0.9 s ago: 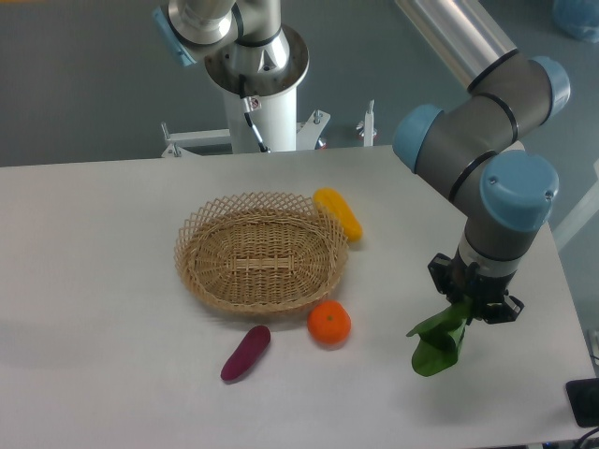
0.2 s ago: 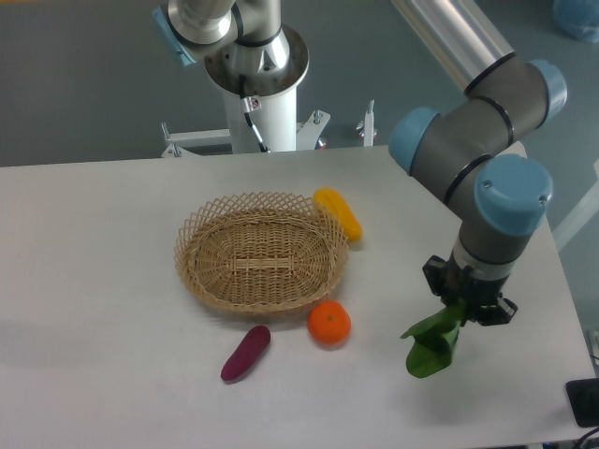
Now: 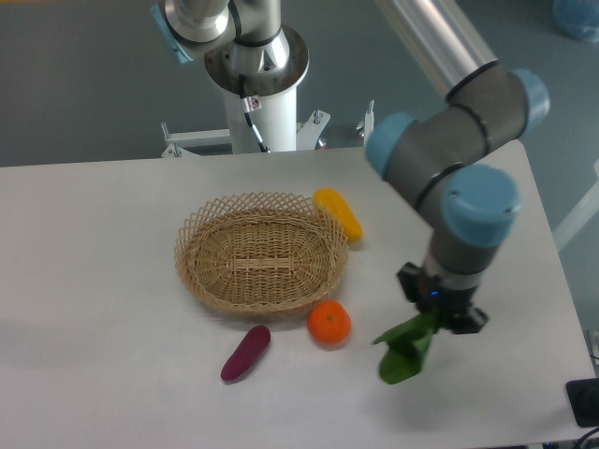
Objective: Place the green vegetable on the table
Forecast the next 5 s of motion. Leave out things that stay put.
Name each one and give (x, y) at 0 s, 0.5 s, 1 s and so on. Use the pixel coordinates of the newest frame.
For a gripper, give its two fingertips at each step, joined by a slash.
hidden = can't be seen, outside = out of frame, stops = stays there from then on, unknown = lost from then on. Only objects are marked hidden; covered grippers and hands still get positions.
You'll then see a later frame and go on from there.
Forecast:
green bok choy: (418, 335) (322, 345) (207, 354) (135, 344) (115, 342) (112, 346) stops
gripper: (441, 325)/(435, 320) (334, 337)/(329, 332) (221, 352)/(217, 346) (145, 345)/(142, 338) (132, 338)/(126, 323) (134, 359)/(115, 312) (182, 372)/(152, 329) (321, 366)/(276, 330) (413, 351)/(362, 318) (478, 349)/(424, 315) (501, 337)/(446, 305)

